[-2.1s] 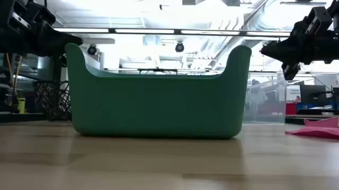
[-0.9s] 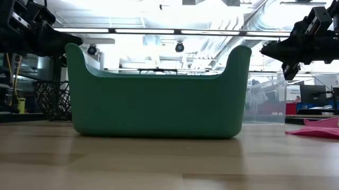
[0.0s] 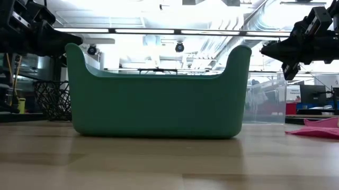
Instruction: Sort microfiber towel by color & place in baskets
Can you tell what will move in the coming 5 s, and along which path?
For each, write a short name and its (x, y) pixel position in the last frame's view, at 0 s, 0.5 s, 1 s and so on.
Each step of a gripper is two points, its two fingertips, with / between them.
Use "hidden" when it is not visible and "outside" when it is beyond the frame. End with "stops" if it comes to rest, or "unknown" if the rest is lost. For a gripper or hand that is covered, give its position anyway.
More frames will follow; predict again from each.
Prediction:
green microfiber towel: hidden hidden hidden hidden hidden hidden hidden hidden (198, 48) (231, 72) (257, 92)
robot's left gripper: (81, 41)/(81, 41) outside (143, 30)/(145, 28) (174, 73)/(180, 68) (173, 98)/(177, 96) (169, 107)/(172, 109) (170, 120)/(171, 122) (179, 77)/(179, 77) (197, 3)/(197, 3) (231, 18)/(231, 18) (238, 48)/(244, 46)

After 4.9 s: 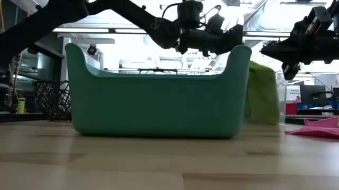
green microfiber towel: (256, 91) (258, 96) (258, 97) (258, 97) (258, 98) (257, 102) stops
robot's left gripper: (240, 46)/(243, 45) (211, 16)/(217, 10) outside outside outside outside outside outside outside stops
robot's right gripper: (261, 52)/(261, 52) (261, 52)/(261, 52) (261, 33)/(261, 33) (250, 24)/(250, 24) (252, 69)/(252, 69) (249, 80)/(249, 80) (241, 49)/(241, 49) outside outside outside outside

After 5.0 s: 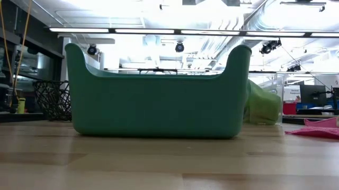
green microfiber towel: hidden (266, 22) (280, 18) (230, 38) (238, 69) (236, 93) (235, 103) stops
robot's left gripper: outside outside outside outside outside outside outside outside outside outside (142, 8)/outside
robot's right gripper: outside outside outside (241, 13)/(241, 13) (231, 46)/(231, 46) (235, 70)/(235, 70) (242, 98)/(242, 98) (254, 118)/(254, 118) (258, 110)/(257, 111) (232, 78)/(234, 81) (212, 29)/(213, 40)

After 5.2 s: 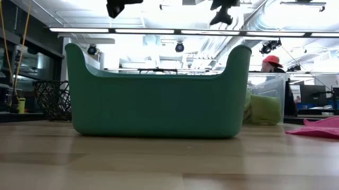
green microfiber towel: hidden hidden hidden hidden hidden hidden hidden (144, 13) (198, 18) (226, 40) (230, 66)
robot's left gripper: (142, 1)/outside (132, 13)/outside (31, 21)/outside outside outside outside outside outside outside (218, 3)/(218, 3) (235, 31)/(235, 31)
robot's right gripper: (211, 12)/(211, 25) outside/(229, 2) outside outside outside outside outside outside outside outside outside

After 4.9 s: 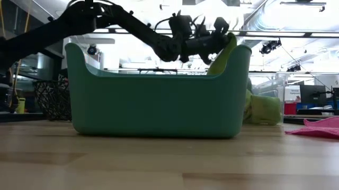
green microfiber towel: (229, 66) (234, 68) (243, 74) (250, 82) (250, 83) (249, 86) (249, 93) stops
robot's left gripper: (232, 36)/(232, 36) (245, 43)/(247, 41) (236, 48)/(242, 47) (190, 25)/(192, 23) outside outside outside outside outside outside outside
robot's right gripper: outside (233, 6)/(244, 10) (248, 38)/(259, 40) (228, 53)/(236, 58) (235, 72)/(236, 72) (238, 94)/(238, 94) (241, 109)/(241, 109) (235, 72)/(235, 72) (182, 30)/(182, 31) (167, 89)/(173, 94) (178, 124)/(184, 124)

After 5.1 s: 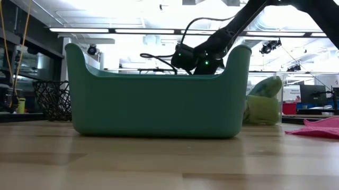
orange microfiber towel: hidden (180, 95) (179, 81) (177, 67) (186, 67) (192, 69) stops
robot's right gripper: (177, 127)/(183, 126) (173, 76)/(173, 76) outside (179, 32)/(179, 32) (191, 40)/(190, 47) (221, 14)/(207, 41) outside outside outside outside outside

